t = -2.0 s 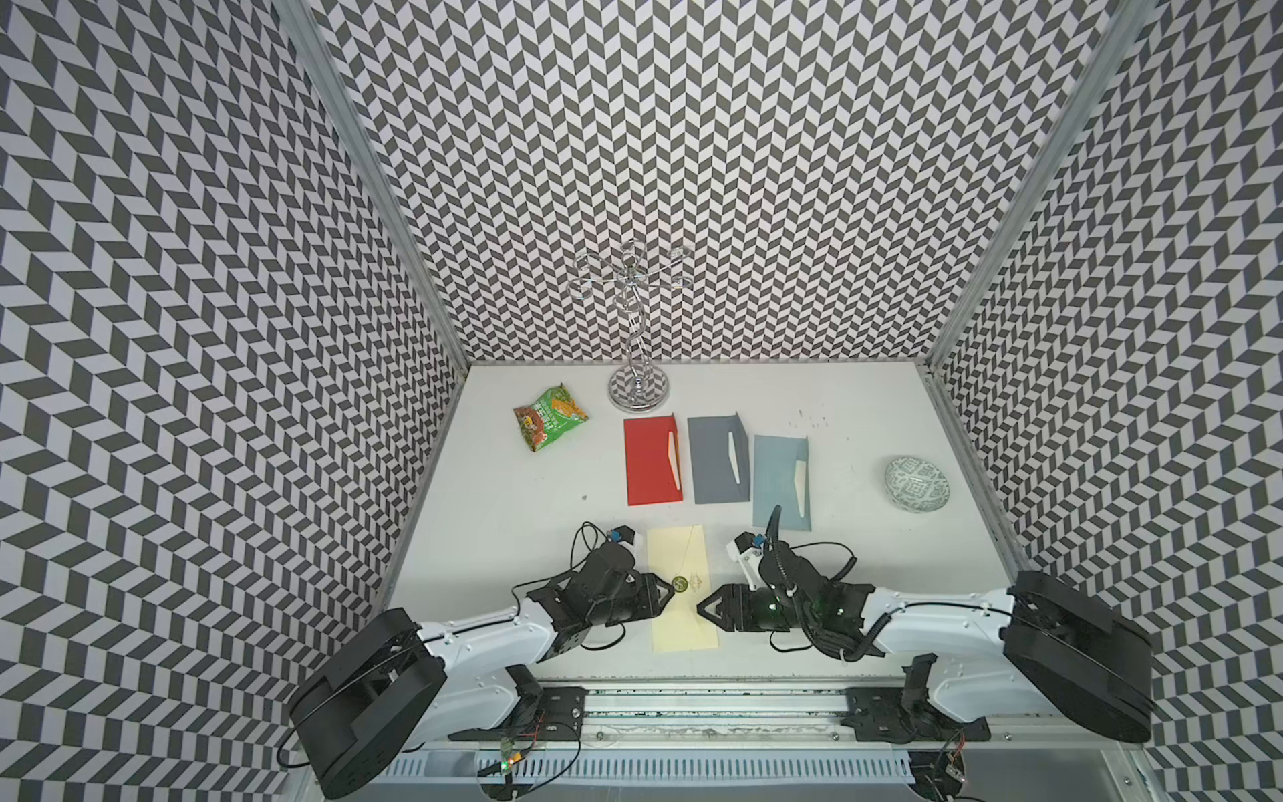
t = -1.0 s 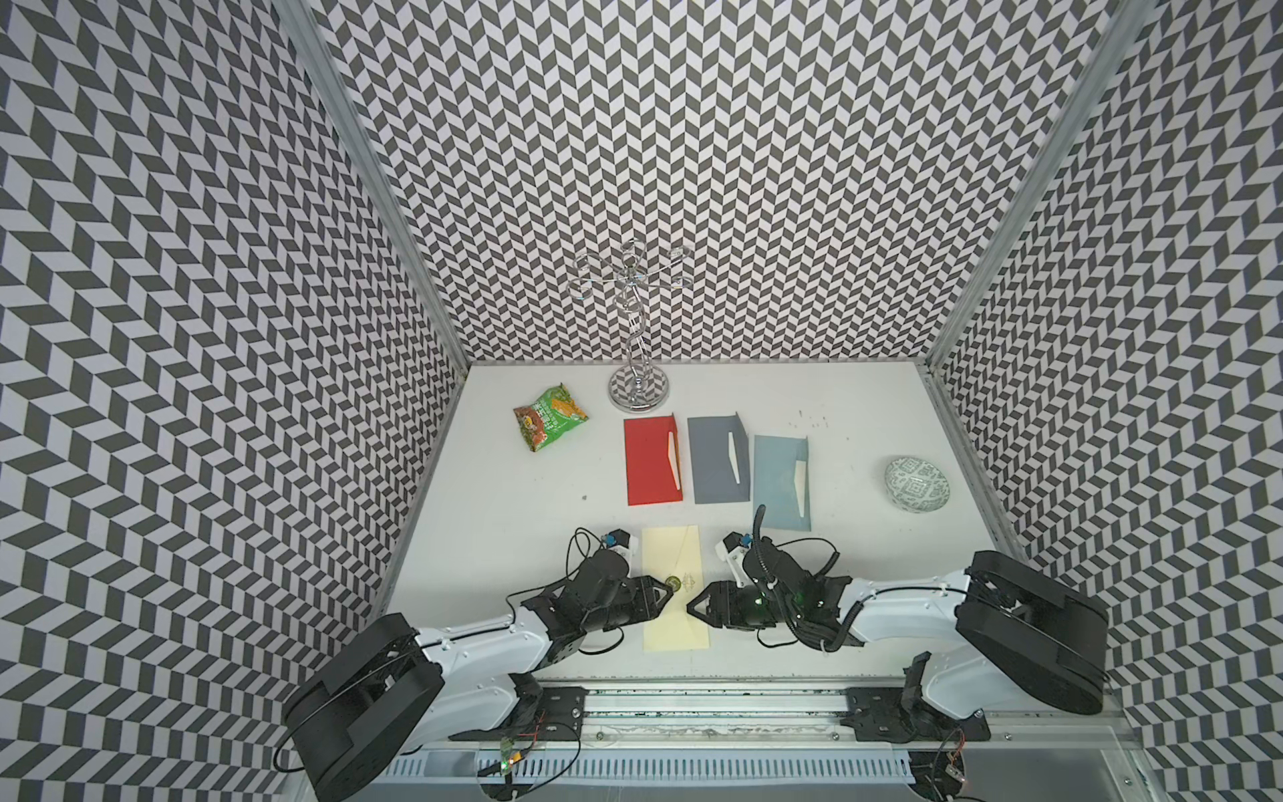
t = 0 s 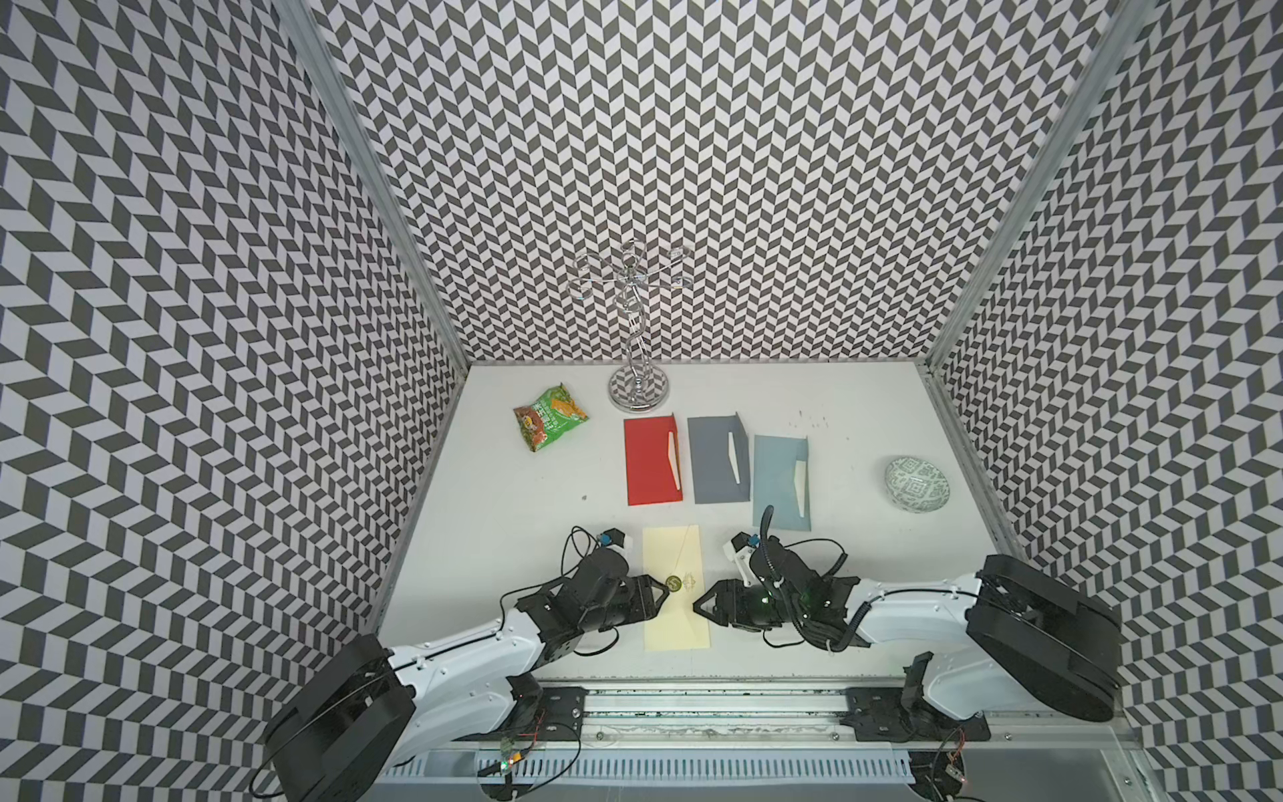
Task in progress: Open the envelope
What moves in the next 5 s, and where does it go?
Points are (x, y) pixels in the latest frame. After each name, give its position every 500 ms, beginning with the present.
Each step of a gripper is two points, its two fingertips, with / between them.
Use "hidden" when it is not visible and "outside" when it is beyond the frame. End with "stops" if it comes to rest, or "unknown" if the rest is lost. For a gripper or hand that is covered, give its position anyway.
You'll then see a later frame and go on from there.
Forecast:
robot's right gripper: (694, 608)/(713, 613) (691, 608)/(710, 612) (686, 607)/(705, 612) (689, 599)/(705, 601) (695, 604)/(715, 611) (687, 599)/(705, 603) (692, 594)/(711, 599) (694, 601)/(715, 606) (688, 600)/(708, 605) (691, 583)/(706, 586) (690, 580)/(705, 583)

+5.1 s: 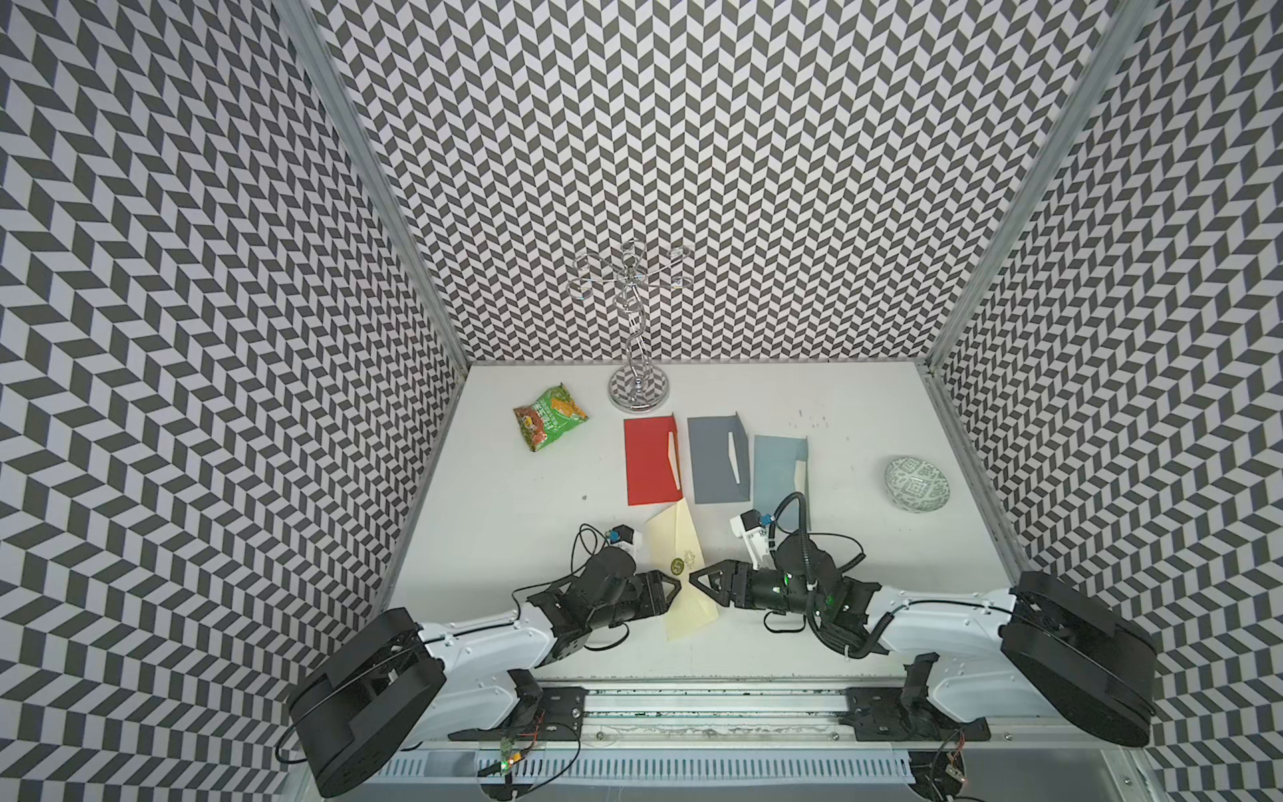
cream envelope: (682, 569) (682, 568) (682, 569) (682, 569) (682, 569) (694, 543) (731, 511) (717, 513) (710, 512) (708, 499) (719, 478)
robot's left gripper: (658, 592)/(679, 588) (659, 593)/(679, 588) (658, 594)/(679, 589) (658, 594)/(678, 590) (654, 595)/(675, 590) (647, 581)/(669, 576) (645, 516)/(664, 513) (685, 490)/(689, 495) (695, 499)/(694, 499) (691, 486)/(691, 486) (709, 473)/(710, 473)
robot's right gripper: (690, 579)/(705, 581) (687, 579)/(702, 581) (688, 579)/(703, 580) (684, 581)/(698, 583) (698, 583)/(699, 583) (707, 567)/(708, 567) (753, 534)/(754, 534) (745, 533)/(745, 533) (739, 534)/(739, 534) (740, 528)/(743, 523) (770, 497)/(782, 495)

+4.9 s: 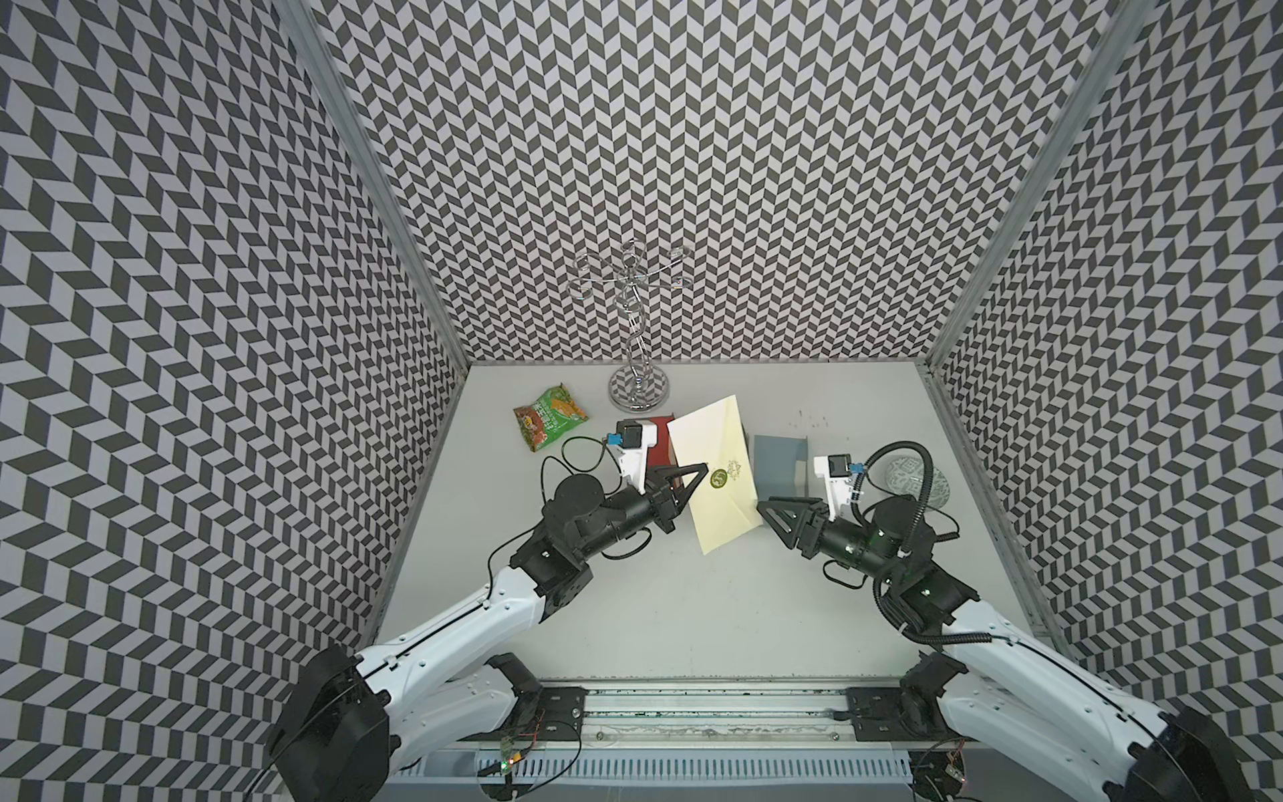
cream envelope: (716, 475) (734, 491) (748, 501) (750, 503) (750, 504) (752, 505) (751, 505) (750, 505) stops
robot's left gripper: (706, 467)/(707, 467) (728, 489)/(729, 490) (742, 495)/(743, 496) stops
robot's right gripper: (759, 503)/(769, 499) (809, 493)/(824, 499) (780, 499)/(795, 501) (779, 501)/(794, 501) (771, 502)/(784, 500) (761, 507)/(775, 503) (760, 502)/(776, 500) (756, 498)/(773, 497) (751, 479)/(779, 486) stops

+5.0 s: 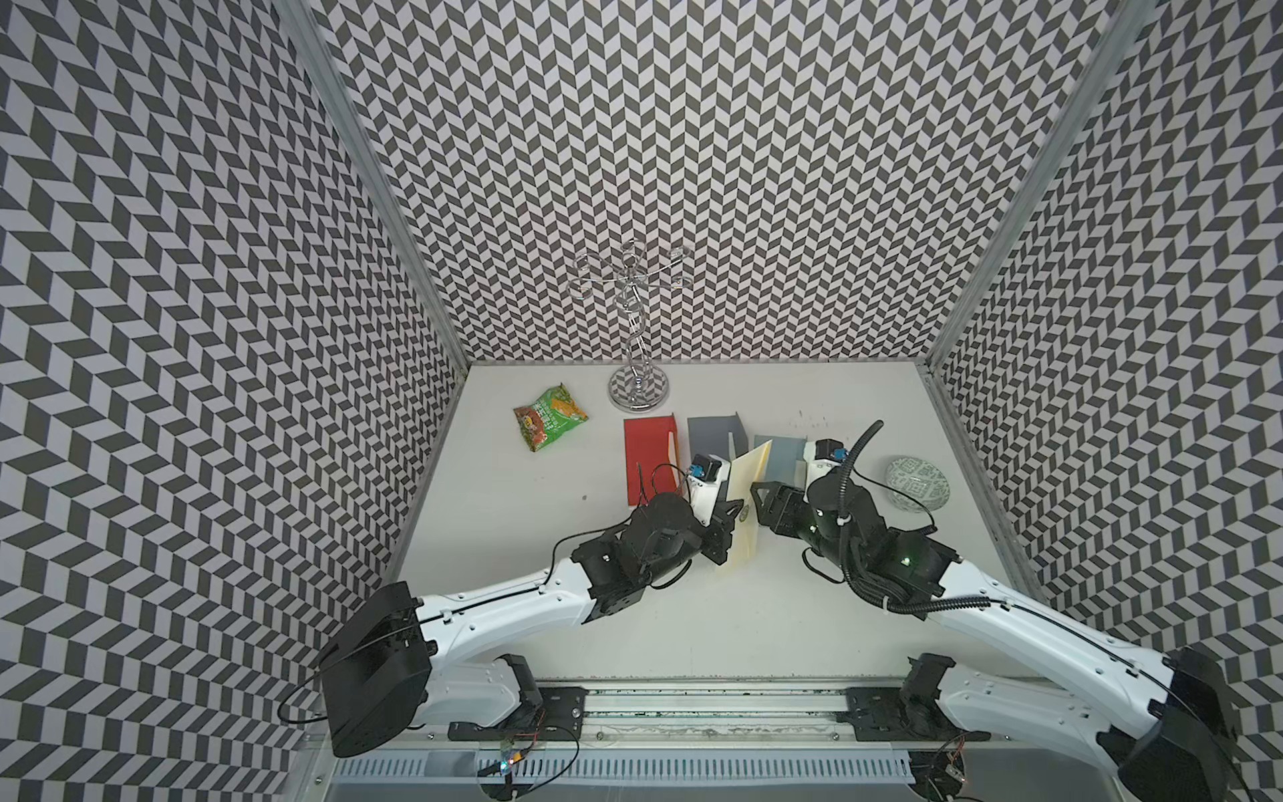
robot's right gripper: (755, 485)/(787, 493) (753, 486)/(785, 494) (754, 487)/(785, 495) (753, 488)/(784, 496) (755, 487)/(785, 498) (751, 483)/(778, 495) (754, 479)/(776, 490) (749, 481)/(770, 489) stops

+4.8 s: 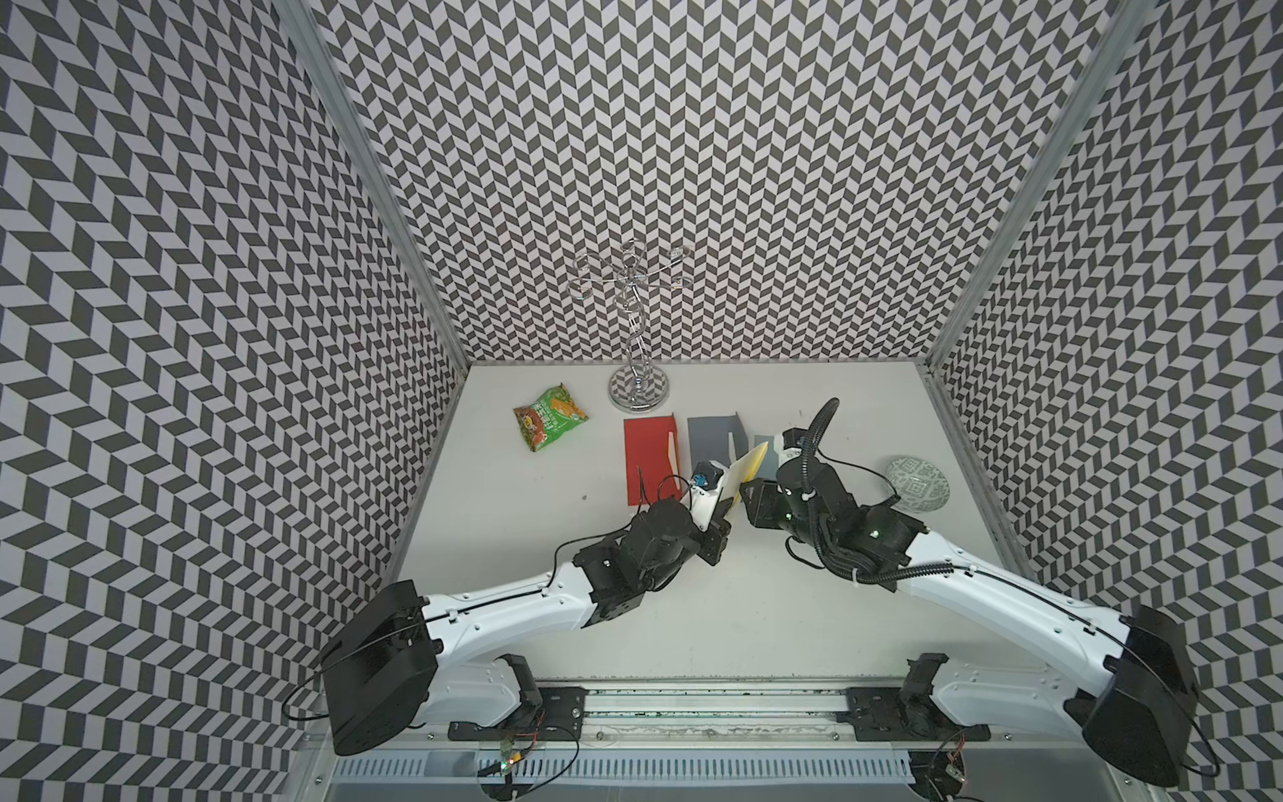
cream envelope: (734, 493) (740, 499) (722, 490) (705, 481) (706, 481) (718, 486) (724, 489) (723, 492) (720, 494) (718, 498) (713, 520)
robot's left gripper: (731, 500)/(732, 501) (732, 500)/(733, 501) (733, 500)/(734, 501) (694, 466)/(695, 466) (698, 470)/(698, 470) (700, 469)/(701, 469) (699, 478)/(699, 478) (698, 480)/(697, 481) (694, 470)/(696, 477) (674, 470)/(695, 470) (633, 478)/(661, 474)
robot's right gripper: (743, 485)/(761, 488) (749, 488)/(768, 491) (763, 484)/(784, 488) (774, 498)/(800, 493) (731, 521)/(754, 506) (763, 497)/(782, 489) (763, 506)/(767, 502) (761, 517)/(762, 514) (761, 513)/(761, 512) (748, 515)/(749, 514) (742, 533)/(743, 532)

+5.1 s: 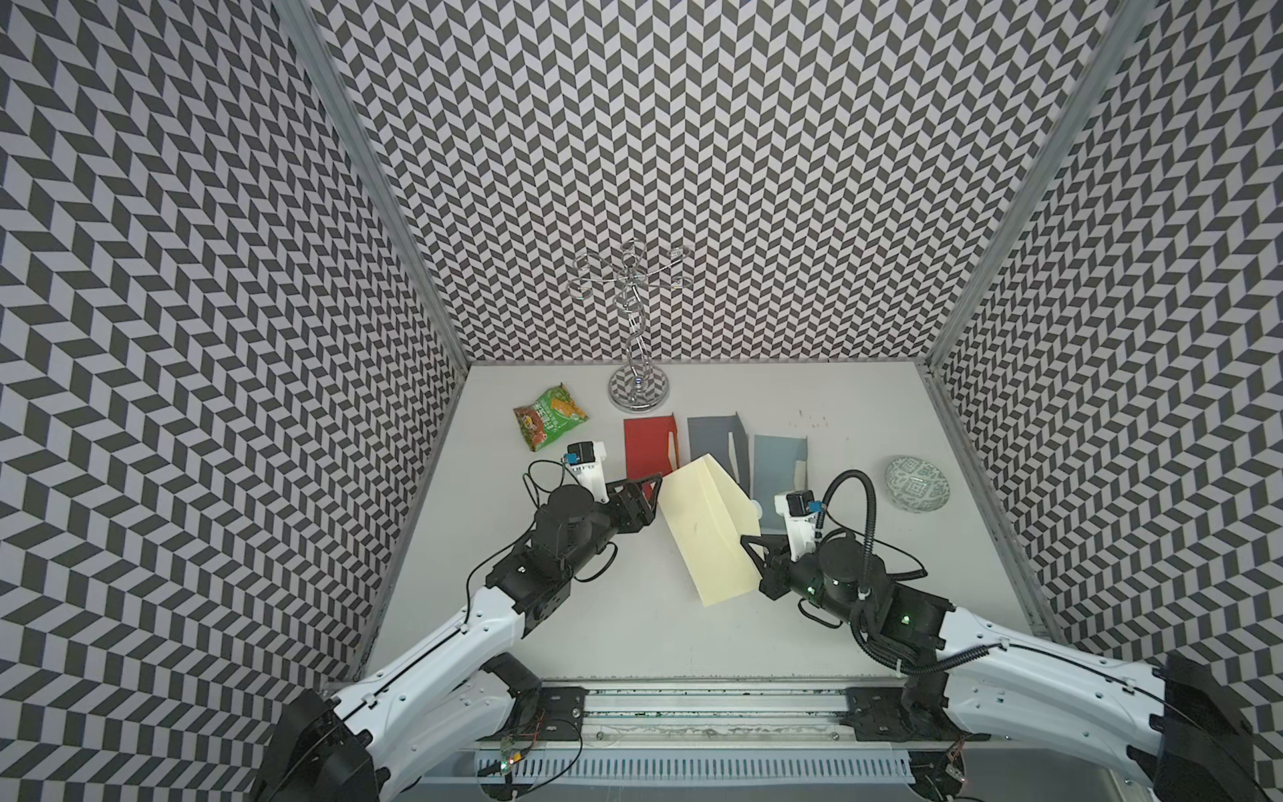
cream envelope: (712, 529) (724, 577) (716, 581) stops
robot's left gripper: (630, 481)/(659, 476) (625, 496)/(654, 491) (625, 499)/(654, 494) (618, 494)/(647, 490) (587, 481)/(628, 476) (523, 462)/(574, 443) (484, 476)/(536, 458) (496, 471)/(548, 462) (520, 467)/(570, 468) stops
robot's right gripper: (741, 539)/(742, 539) (754, 583)/(755, 583) (745, 586)/(746, 587) (759, 543)/(779, 549) (857, 470)/(896, 488) (862, 471)/(916, 496) (865, 462)/(919, 481) (862, 452)/(918, 468) stops

